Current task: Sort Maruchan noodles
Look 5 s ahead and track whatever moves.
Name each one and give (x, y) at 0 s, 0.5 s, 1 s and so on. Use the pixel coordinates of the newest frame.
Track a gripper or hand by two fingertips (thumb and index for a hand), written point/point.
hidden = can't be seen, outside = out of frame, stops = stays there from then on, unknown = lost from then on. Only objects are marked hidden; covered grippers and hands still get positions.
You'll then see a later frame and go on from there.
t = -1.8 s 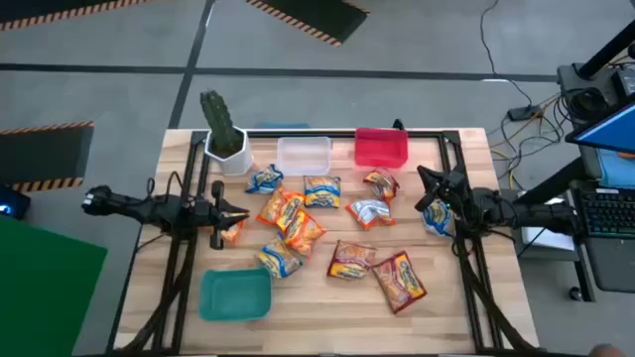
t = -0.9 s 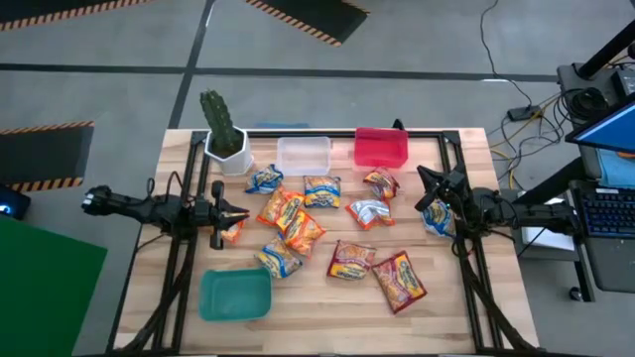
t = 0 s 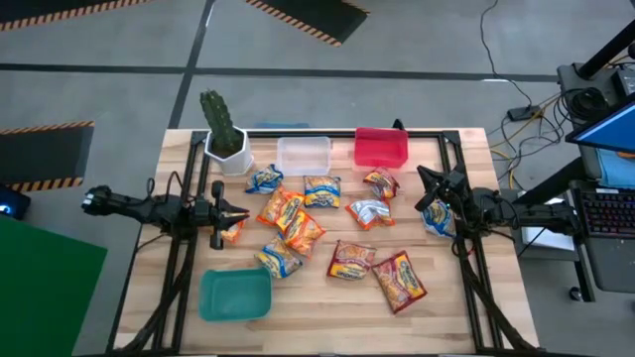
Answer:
robot's left gripper: (250, 213)/(250, 216) (250, 213)/(250, 216) (250, 213)/(250, 216) (229, 195)/(229, 198) (212, 205)/(211, 208) (236, 209)/(235, 212) (285, 217)/(285, 220) (302, 216)/(302, 219) (306, 211)/(306, 214) (292, 196)/(293, 199) (286, 194)/(287, 197)
robot's right gripper: (414, 170)/(414, 170) (414, 170)/(414, 170) (414, 170)/(414, 170) (414, 170)/(414, 170) (414, 170)/(414, 170) (414, 169)/(415, 169) (414, 170)/(414, 170) (402, 185)/(402, 184) (384, 189)/(384, 189) (375, 205)/(375, 205) (365, 214)/(367, 211)

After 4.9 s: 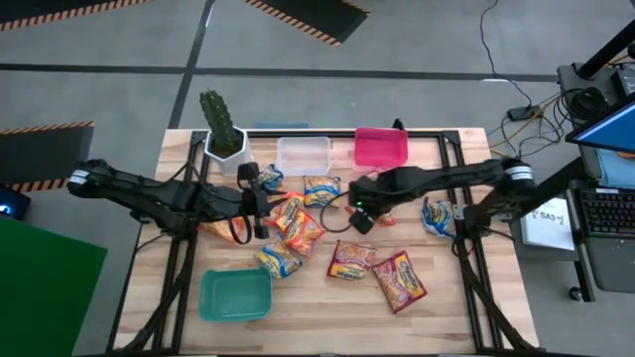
orange and silver noodle packet: (370, 213) (370, 213) (369, 213) (367, 214) (359, 199) (359, 157) (373, 132) (373, 128) (366, 134) (364, 138) (363, 139)
robot's left gripper: (286, 194)/(287, 197) (285, 195)/(285, 197) (285, 195)/(285, 197) (284, 195)/(285, 198) (284, 194)/(285, 197) (286, 191)/(286, 194) (278, 184)/(279, 186) stops
robot's right gripper: (367, 211)/(368, 210) (362, 223)/(369, 211) (357, 224)/(365, 211) (361, 218)/(362, 217) (354, 196)/(354, 196) (355, 148)/(355, 148) (381, 124)/(381, 124) (373, 126)/(373, 126) (365, 136)/(366, 136) (357, 137)/(361, 136) (356, 140)/(360, 139)

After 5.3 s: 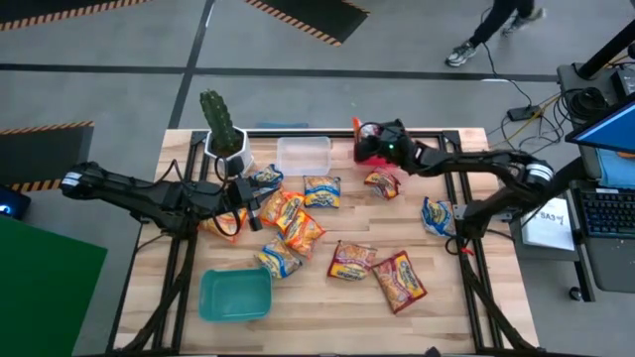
blue noodle packet: (322, 191) (322, 191) (322, 191) (322, 191) (322, 191) (323, 194) (328, 205) (330, 210) stops
robot's left gripper: (278, 184)/(279, 187) (278, 184)/(279, 187) (286, 197)/(287, 200) (302, 197)/(303, 200) (308, 189)/(309, 191) (316, 198)/(317, 200) (321, 217)/(322, 219) (317, 215)/(317, 217) (312, 218)/(312, 221) (315, 220)/(316, 222) (315, 223)/(315, 225)
robot's right gripper: (362, 137)/(367, 135) (362, 154)/(366, 152) (359, 202)/(361, 199) (351, 207)/(353, 206) (351, 206)/(352, 204) (351, 204)/(353, 203) (348, 206)/(355, 201) (346, 214)/(355, 207) (345, 217)/(354, 212) (346, 210)/(355, 205) (347, 205)/(357, 200)

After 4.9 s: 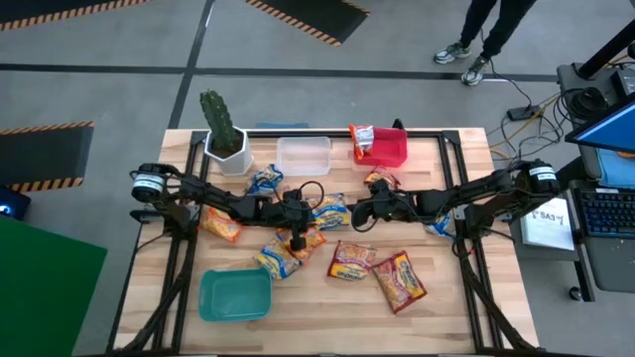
robot's left gripper: (315, 222)/(315, 224) (314, 223)/(314, 225) (314, 223)/(314, 225) (314, 223)/(315, 225) (314, 222)/(315, 224) (310, 214)/(310, 217) (300, 199)/(300, 201) (281, 180)/(282, 183) (276, 177)/(276, 179) (297, 200)/(297, 203) (306, 203)/(305, 205)
robot's right gripper: (347, 205)/(356, 201) (340, 208)/(350, 203) (333, 210)/(343, 205) (327, 210)/(336, 205) (329, 208)/(329, 207) (328, 205)/(328, 205) (323, 200)/(323, 200) (314, 187)/(314, 187) (319, 173)/(319, 173) (345, 187)/(345, 187) (345, 201)/(345, 201)

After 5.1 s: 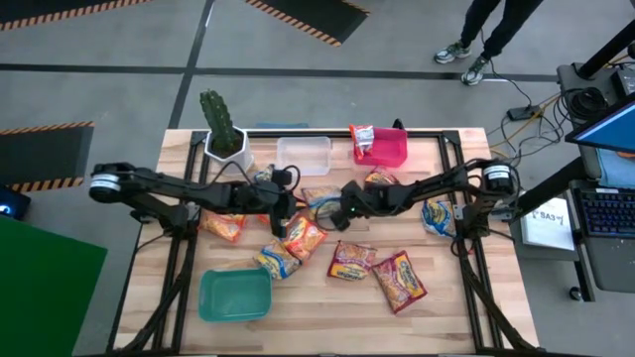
blue noodle packet: (323, 202) (323, 203) (322, 203) (319, 202) (319, 202) (319, 202) (320, 202) (321, 201) (321, 200) (320, 199) (321, 184)
robot's left gripper: (306, 203)/(306, 206) (308, 205)/(308, 208) (308, 204)/(308, 207) (305, 202)/(305, 204) (307, 202)/(307, 204) (307, 202)/(307, 204) (307, 202)/(307, 204) (308, 202)/(307, 204) (308, 202)/(307, 204) (305, 200)/(305, 202) (297, 189)/(297, 191)
robot's right gripper: (341, 206)/(341, 206) (337, 207)/(337, 207) (339, 202)/(344, 199) (333, 202)/(346, 197) (331, 200)/(344, 196) (331, 200)/(345, 195) (332, 199)/(345, 195) (319, 202)/(331, 198) (320, 198)/(329, 195) (324, 197)/(324, 197) (321, 188)/(321, 187)

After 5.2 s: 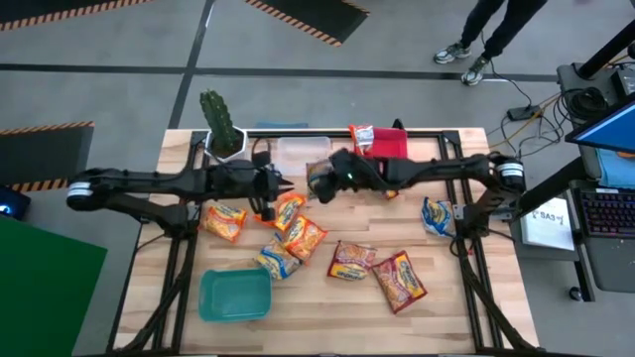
blue noodle packet: (321, 178) (324, 150) stops
human hand: outside (547, 3)/(549, 8) (565, 2)/(564, 8) (577, 7)/(581, 15) (554, 7)/(560, 15) (509, 4)/(514, 12) (462, 11)/(468, 18) (384, 26)/(395, 33) (341, 27)/(346, 33) outside (226, 4)/(231, 7)
robot's left gripper: (293, 185)/(293, 188) (287, 184)/(287, 187) (287, 184)/(287, 187) (287, 184)/(287, 187) (286, 185)/(286, 188) (289, 191)/(289, 193) (287, 211)/(288, 213) (286, 249)/(286, 251) (312, 249)/(311, 256) (347, 238)/(348, 249) (346, 239)/(348, 253)
robot's right gripper: (321, 174)/(322, 174) (322, 140)/(322, 140) (322, 144)/(322, 144) (326, 143)/(331, 140) (331, 147)/(339, 140) (329, 203)/(333, 192) (348, 232)/(349, 221) (360, 222)/(361, 210) (363, 228)/(363, 216) (384, 226)/(382, 213) (392, 225)/(389, 212)

